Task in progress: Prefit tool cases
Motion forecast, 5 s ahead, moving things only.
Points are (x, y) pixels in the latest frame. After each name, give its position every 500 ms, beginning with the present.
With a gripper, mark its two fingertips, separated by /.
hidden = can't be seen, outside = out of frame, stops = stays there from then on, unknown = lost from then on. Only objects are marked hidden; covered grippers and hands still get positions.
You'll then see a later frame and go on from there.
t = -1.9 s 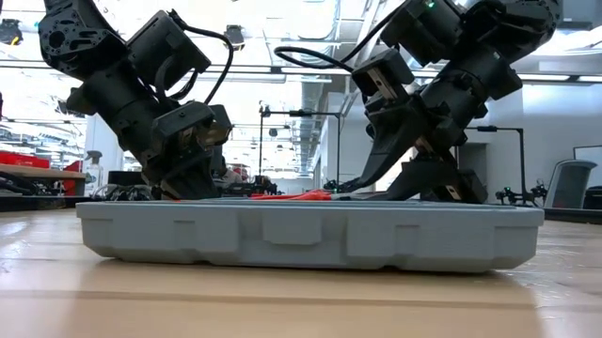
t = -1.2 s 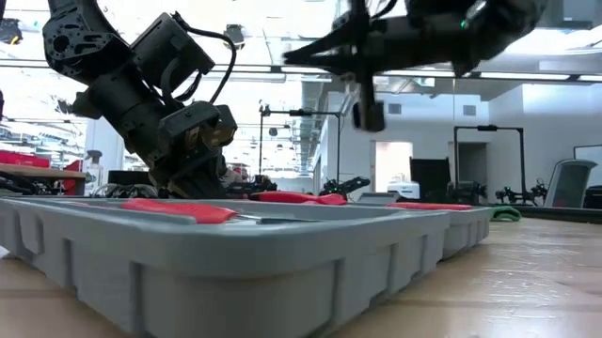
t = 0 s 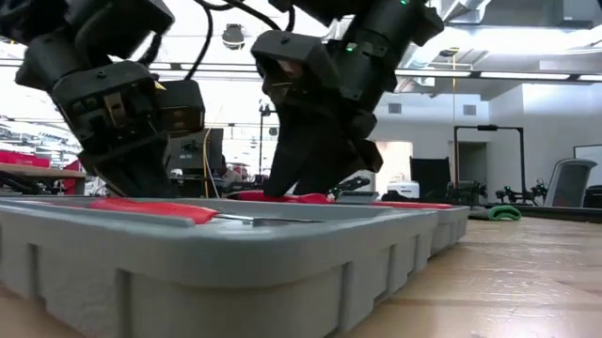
grey plastic tool case: (212, 259) (259, 246) (294, 244) (327, 248) (359, 253) (409, 255) (429, 265) (430, 261) (442, 247) (450, 240) (454, 237)
red and black pliers: (280, 197) (306, 201) hidden hidden (440, 205) (419, 205) (377, 202) (349, 178) (303, 138) (293, 125) (305, 130)
red tape measure: (410, 207) (406, 205) (439, 205) hidden hidden hidden hidden hidden (395, 204) (402, 204) (414, 204)
left gripper: (167, 220)/(149, 214) (172, 221)/(153, 215) (175, 221)/(155, 216) (182, 227)/(162, 220) (190, 234)/(170, 225) (214, 244)/(191, 232) (221, 249)/(195, 236) (227, 245)/(204, 234) (246, 241)/(226, 232) (267, 229)/(249, 222) (288, 212)/(271, 208)
right gripper: (270, 194)/(294, 199) (293, 205)/(303, 207) (358, 137)/(373, 152) (395, 153)/(415, 166) (425, 190)/(449, 198) (416, 202)/(441, 211) (403, 197)/(427, 210) (388, 167)/(407, 186) (356, 120)/(366, 146) (339, 111)/(347, 139) (332, 127)/(343, 153)

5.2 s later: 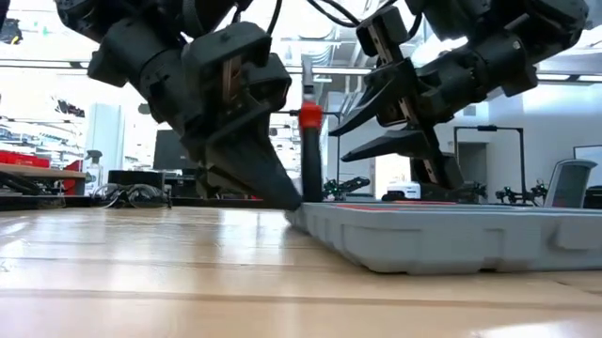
grey plastic tool case: (456, 236) (384, 231) (315, 228) (303, 227) (312, 228) (322, 231) (328, 231) (330, 231) (332, 230) stops
red and black pliers: (310, 131) (294, 132) (259, 132) (256, 149) (282, 170) (328, 191) hidden hidden hidden hidden hidden
red tape measure: (419, 204) (356, 202) (290, 200) (273, 200) (277, 200) (285, 201) (291, 201) (293, 201) (296, 201) (299, 201) (301, 201)
left gripper: (296, 205)/(280, 202) (290, 168)/(273, 163) (255, 146)/(243, 141) (228, 170)/(220, 167) (222, 195)/(214, 192) (225, 196)/(216, 192) (231, 195)/(223, 192) (261, 197)/(252, 194) (291, 199)/(282, 196) (298, 199)/(289, 196) (216, 196)/(205, 192)
right gripper: (329, 133)/(341, 159) (307, 114)/(315, 143) (256, 96)/(265, 124) (242, 116)/(256, 137) (268, 152)/(285, 163) (325, 166)/(337, 176) (348, 187)/(373, 192) (353, 192)/(371, 195) (358, 197)/(370, 197) (365, 201)/(372, 200) (381, 202)/(391, 203)

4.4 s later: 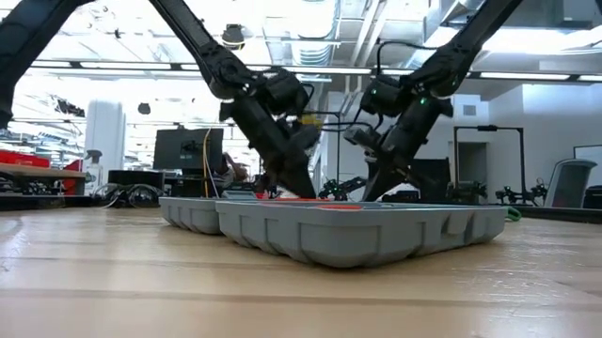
grey plastic tool case: (334, 230) (335, 230) (337, 231) (356, 235) (388, 241) (388, 241) (388, 241) (388, 241) (388, 241) (373, 244) (337, 251)
red tape measure: (298, 201) (301, 201) (304, 201) (329, 201) (370, 202) (370, 202) (370, 202) (370, 202) (370, 202) (350, 202) hidden
left gripper: (314, 200)/(306, 197) (233, 197)/(222, 192) (151, 194)/(138, 188) (142, 204)/(127, 197) (182, 223)/(164, 216) (172, 181)/(163, 175) (160, 191)/(152, 186) (160, 192)/(152, 187) (159, 193)/(151, 189) stops
right gripper: (362, 201)/(369, 199) (378, 202)/(388, 202) (394, 202)/(406, 205) (433, 207)/(447, 211) (489, 214)/(502, 218) (413, 152)/(435, 172) (327, 139)/(361, 156) (333, 178)/(370, 192) (346, 197)/(383, 202) (347, 211)/(371, 213) (356, 180)/(364, 182)

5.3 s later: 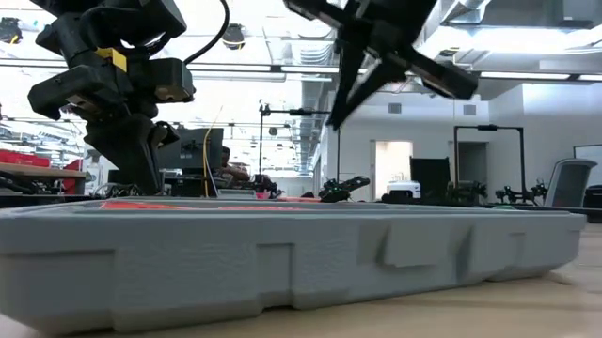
grey plastic tool case: (277, 258) (277, 258) (277, 258) (276, 258) (261, 261) (243, 263) (235, 263) stops
red tape measure: (294, 200) (294, 200) (294, 200) (294, 200) (293, 200) (274, 184) (274, 165) (294, 169) (332, 184) (316, 193) hidden
left gripper: (157, 196)/(150, 192) (156, 198)/(149, 193) (155, 199)/(148, 194) (152, 201)/(145, 196) (152, 202)/(145, 197) (150, 204)/(143, 199) (139, 207)/(131, 201) (130, 209)/(122, 203) stops
right gripper: (328, 125)/(335, 130) (306, 139)/(331, 152) (284, 152)/(326, 174) (281, 195)/(323, 207) (309, 205)/(323, 210) (277, 152)/(283, 157) (270, 119)/(275, 124) (296, 137)/(301, 140) (325, 161)/(330, 163) (310, 181)/(315, 183) (292, 168)/(303, 178)

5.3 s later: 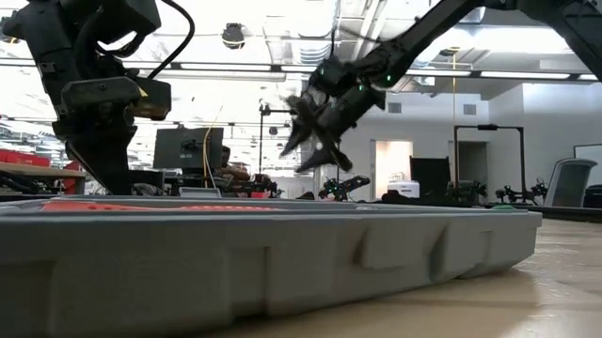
grey plastic tool case: (235, 263) (235, 263) (235, 263) (235, 263) (235, 263) (235, 263) (235, 263) (235, 263) (254, 250) (286, 231) (309, 222)
left gripper: (130, 207)/(121, 201) (156, 180)/(147, 176) (199, 112)/(189, 112) (192, 49)/(182, 51) (165, 45)/(154, 47) (151, 70)/(139, 72) (132, 104)/(121, 104) (129, 109)/(117, 110) (144, 96)/(133, 98) (156, 76)/(145, 78) (150, 40)/(140, 44)
right gripper: (280, 155)/(295, 171) (259, 109)/(269, 127) (233, 57)/(242, 81) outside outside (303, 74)/(315, 98) (309, 138)/(323, 160) (283, 152)/(298, 172) (267, 174)/(284, 185) (273, 204)/(289, 208) (303, 201)/(316, 204)

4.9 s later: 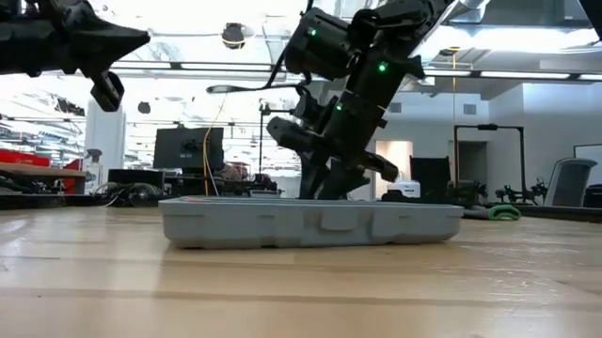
left gripper: (150, 37)/(140, 40) (150, 55)/(140, 59) (150, 74)/(140, 77) (148, 106)/(138, 108) (146, 142)/(135, 143) (143, 177)/(132, 177) (144, 182)/(132, 181) (149, 190)/(138, 188) (162, 202)/(151, 199) (170, 209)/(159, 204) (174, 210)/(164, 205)
right gripper: (303, 207)/(315, 209) (305, 175)/(319, 182) (307, 142)/(323, 156) (297, 145)/(312, 159) (284, 157)/(298, 171) (271, 169)/(283, 182) (267, 181)/(280, 192) (266, 189)/(279, 198) (269, 193)/(283, 200) (266, 195)/(283, 202) (258, 197)/(278, 203)

